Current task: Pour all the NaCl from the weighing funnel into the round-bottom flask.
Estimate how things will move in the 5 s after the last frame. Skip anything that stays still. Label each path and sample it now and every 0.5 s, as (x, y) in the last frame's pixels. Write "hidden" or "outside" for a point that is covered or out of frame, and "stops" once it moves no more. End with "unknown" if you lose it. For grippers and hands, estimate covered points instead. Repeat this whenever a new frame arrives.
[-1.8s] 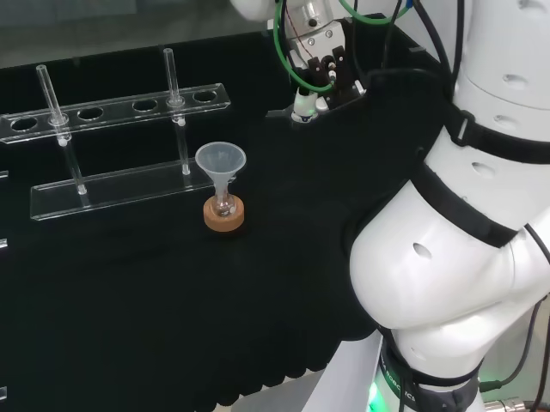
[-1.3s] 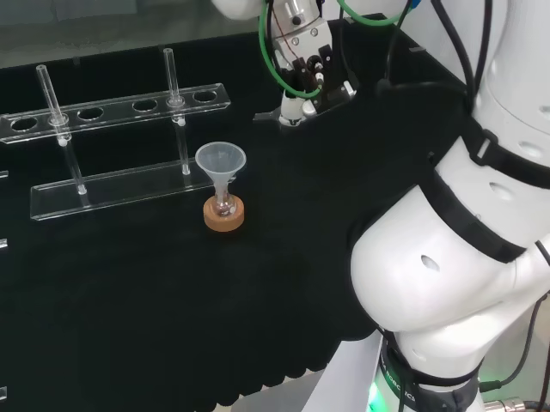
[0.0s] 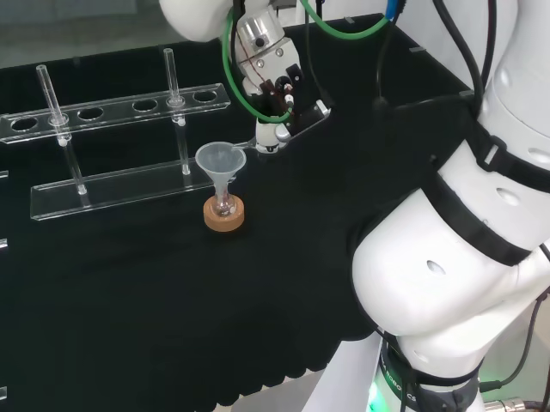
glass weighing funnel: (255, 142) (251, 141) (247, 141) (243, 133) (242, 124) (244, 129) (244, 139) (244, 145) hidden hidden hidden
robot's hand: (273, 142) (272, 143) (270, 139) (263, 130) (258, 110) (270, 129) (267, 137) (261, 136) (259, 136) (260, 133) (261, 130)

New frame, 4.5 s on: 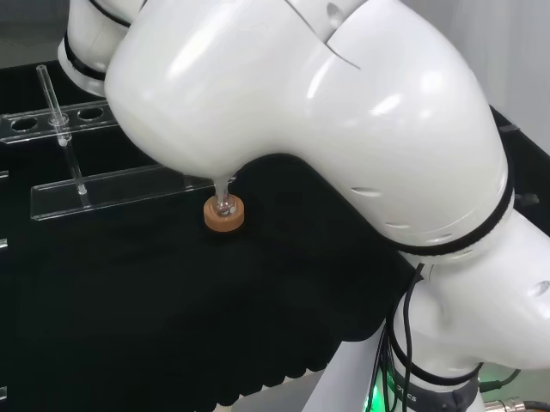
robot's hand: (260, 133) (261, 130) (261, 128) (260, 125) (259, 123) (258, 120) (255, 118) (252, 118) (253, 117) stops

